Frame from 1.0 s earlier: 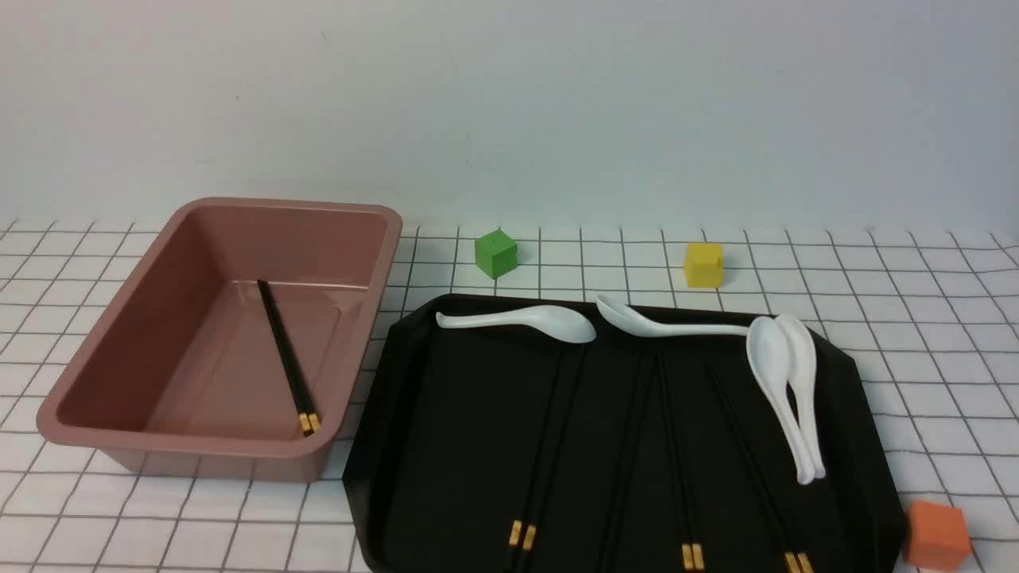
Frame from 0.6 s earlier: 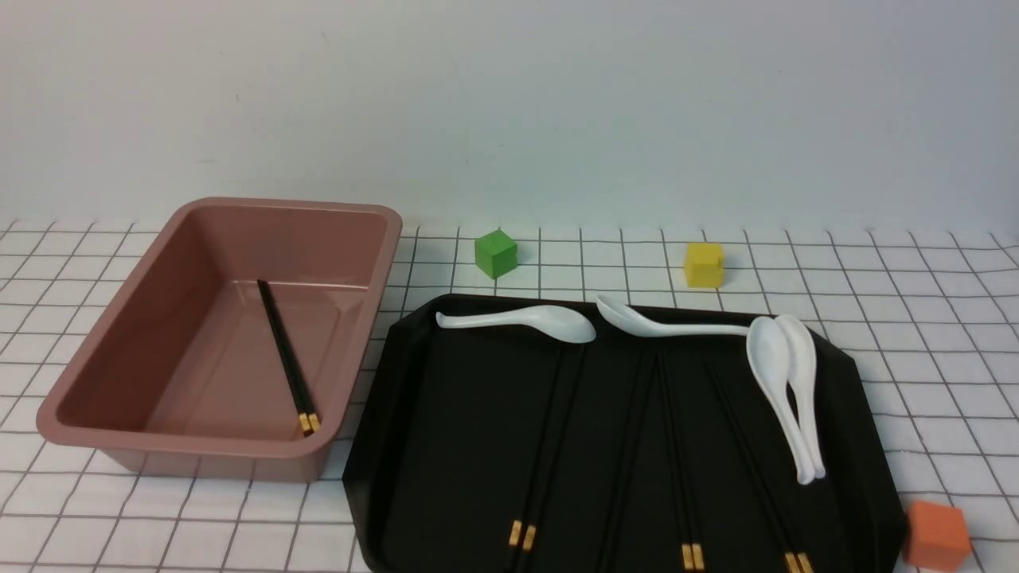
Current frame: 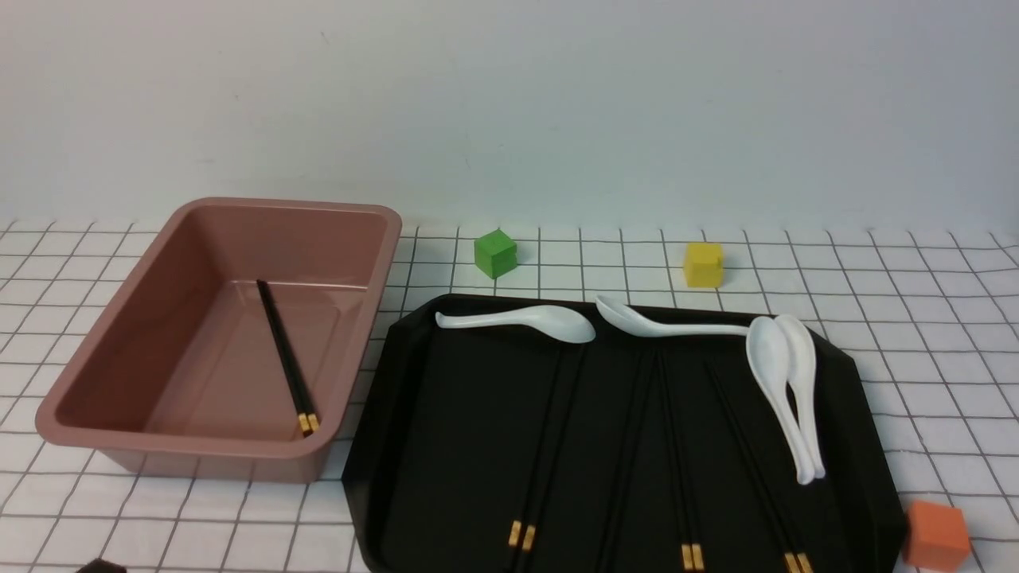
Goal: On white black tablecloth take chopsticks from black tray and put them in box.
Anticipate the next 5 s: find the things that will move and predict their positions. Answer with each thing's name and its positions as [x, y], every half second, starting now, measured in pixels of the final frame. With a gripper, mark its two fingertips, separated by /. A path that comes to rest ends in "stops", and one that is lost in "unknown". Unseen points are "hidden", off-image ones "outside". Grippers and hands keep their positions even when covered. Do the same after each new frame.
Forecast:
black chopstick with gold band: [537, 455] [537, 455] [537, 455] [537, 455] [537, 455] [538, 457] [447, 244] [188, 265] [221, 360] stops
black chopstick with gold band: [553, 458] [553, 458] [553, 458] [553, 458] [553, 458] [548, 458] [457, 245] [207, 266] [279, 368] stops
robot's left gripper: outside outside outside [445, 502]/[502, 505] [512, 506]/[560, 516] [522, 519]/[539, 523] [414, 307]/[435, 308] [202, 333]/[220, 327] [191, 298]/[222, 288] [68, 339]/[68, 339] outside

